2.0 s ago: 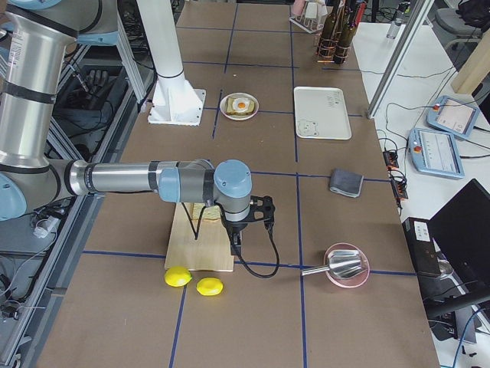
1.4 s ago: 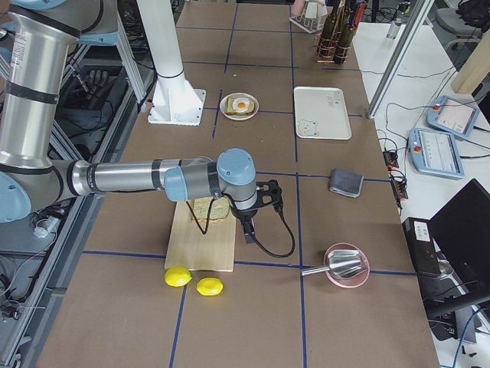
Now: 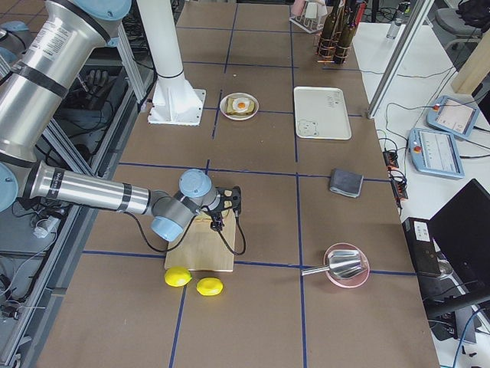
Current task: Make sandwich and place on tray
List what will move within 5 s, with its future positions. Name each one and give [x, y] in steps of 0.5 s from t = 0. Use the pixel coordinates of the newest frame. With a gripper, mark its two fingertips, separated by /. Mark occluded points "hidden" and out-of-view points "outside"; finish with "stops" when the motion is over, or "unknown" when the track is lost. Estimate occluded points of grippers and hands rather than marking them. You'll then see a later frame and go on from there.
bread slice: [210, 209] [210, 209] [210, 209] [210, 209] [208, 203] [207, 197] [205, 192] [223, 152] [235, 122] [238, 113] [241, 103]
robot's right gripper: [222, 206]/[222, 226] [220, 212]/[220, 228] [220, 212]/[220, 226] [220, 209]/[220, 222] [219, 213]/[220, 219] [219, 214]/[219, 215] [216, 199]/[216, 200] [231, 161]/[231, 162] [246, 125]/[246, 126] [249, 108]/[249, 109] [246, 100]/[246, 101]

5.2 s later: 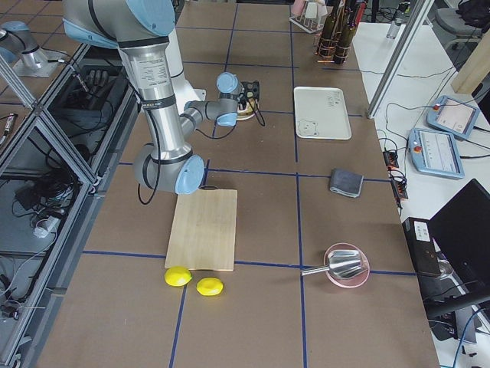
robot's left gripper: outside/[265, 2] outside/[266, 2] outside/[266, 2] outside/[266, 2] outside outside/[281, 0] [284, 19]/[274, 21] [271, 48]/[263, 50] [260, 72]/[257, 76] [246, 90]/[246, 92] [243, 95]/[243, 97]
robot's right gripper: [246, 101]/[246, 102] [246, 105]/[246, 106] [250, 104]/[250, 112] [262, 103]/[261, 120] [276, 121]/[277, 138] [271, 174]/[278, 193] [241, 221]/[245, 246] [227, 233]/[230, 259] [223, 236]/[225, 263] stops

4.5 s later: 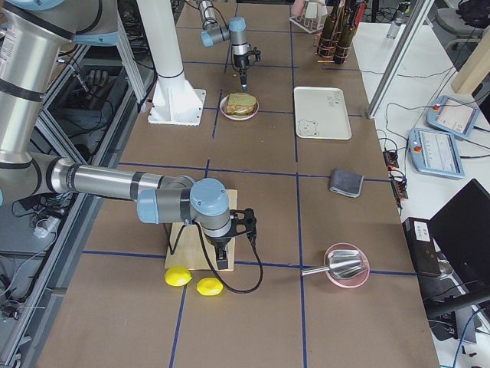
bread slice: [242, 100] [242, 100] [243, 101] [251, 100] [276, 94] [301, 89] [319, 96] [331, 102] stops
white plate with egg toast: [239, 107] [239, 107] [239, 107] [246, 107] [270, 101] [295, 96] [313, 102] [325, 109] stops
robot's left gripper: [246, 90]/[246, 92] [243, 95]/[243, 97] [243, 98]/[243, 98] [243, 97]/[243, 97] [260, 89]/[260, 89] [294, 86]/[294, 86] [317, 92]/[318, 92] [322, 95]/[322, 96] [321, 86]/[322, 91] [310, 61]/[308, 69] [304, 28]/[298, 36]
robot's right gripper: [223, 237]/[224, 263] [223, 237]/[224, 264] [223, 237]/[224, 264] [223, 238]/[224, 265] [223, 239]/[225, 266] [223, 240]/[225, 267] [223, 241]/[224, 268] [221, 242]/[223, 269] [220, 244]/[221, 271] [218, 246]/[219, 274] [220, 245]/[223, 272]

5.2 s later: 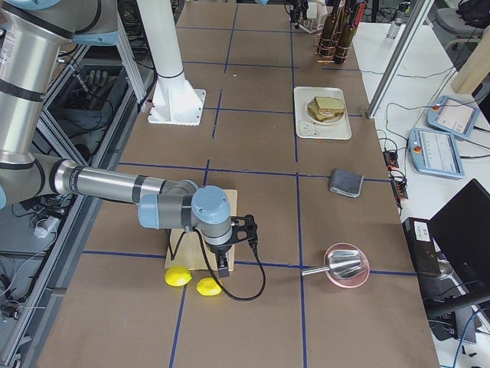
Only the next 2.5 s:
robot's left gripper: [305, 16]/[297, 23] outside/[284, 4] outside/[266, 0] outside stops
robot's right gripper: [225, 241]/[228, 268] [231, 227]/[233, 253] [229, 226]/[231, 253] [228, 228]/[230, 255] stops

